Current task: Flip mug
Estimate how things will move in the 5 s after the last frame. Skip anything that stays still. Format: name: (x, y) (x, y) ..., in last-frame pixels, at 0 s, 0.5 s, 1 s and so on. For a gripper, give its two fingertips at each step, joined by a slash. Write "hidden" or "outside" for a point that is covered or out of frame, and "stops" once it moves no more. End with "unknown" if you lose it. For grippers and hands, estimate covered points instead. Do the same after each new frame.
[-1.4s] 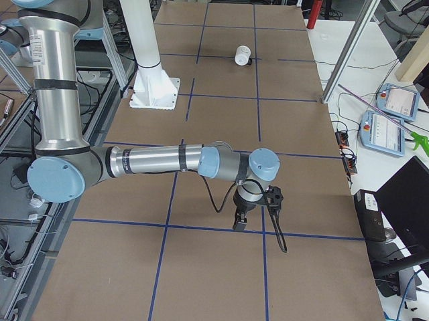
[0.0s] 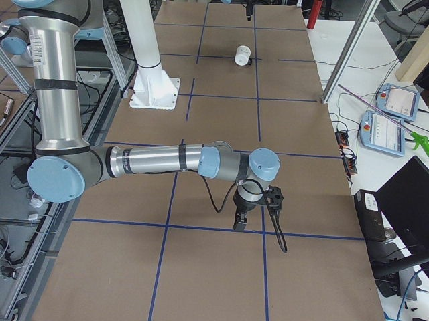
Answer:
white mug with black handle: (243, 56) (243, 56) (243, 56) (243, 56) (242, 56) (242, 56) (242, 55) (244, 54) (239, 62) (235, 69) (230, 78)
right gripper: (249, 21)/(249, 16) (253, 30)/(252, 25) (250, 39)/(249, 34) (239, 47)/(239, 42) (239, 48)/(239, 45) (239, 50)/(239, 47) (240, 50)/(240, 48) (242, 48)/(242, 46) (240, 58)/(239, 56) (237, 67)/(236, 65) (234, 77)/(232, 75)

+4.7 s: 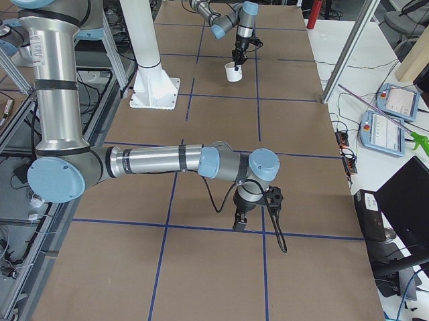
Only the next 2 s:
white mug with black handle: (233, 72) (228, 81) (226, 88) stops
right gripper: (237, 70)/(235, 68) (232, 81)/(230, 79) (231, 89)/(227, 84) (235, 81)/(230, 75) (239, 69)/(233, 62)

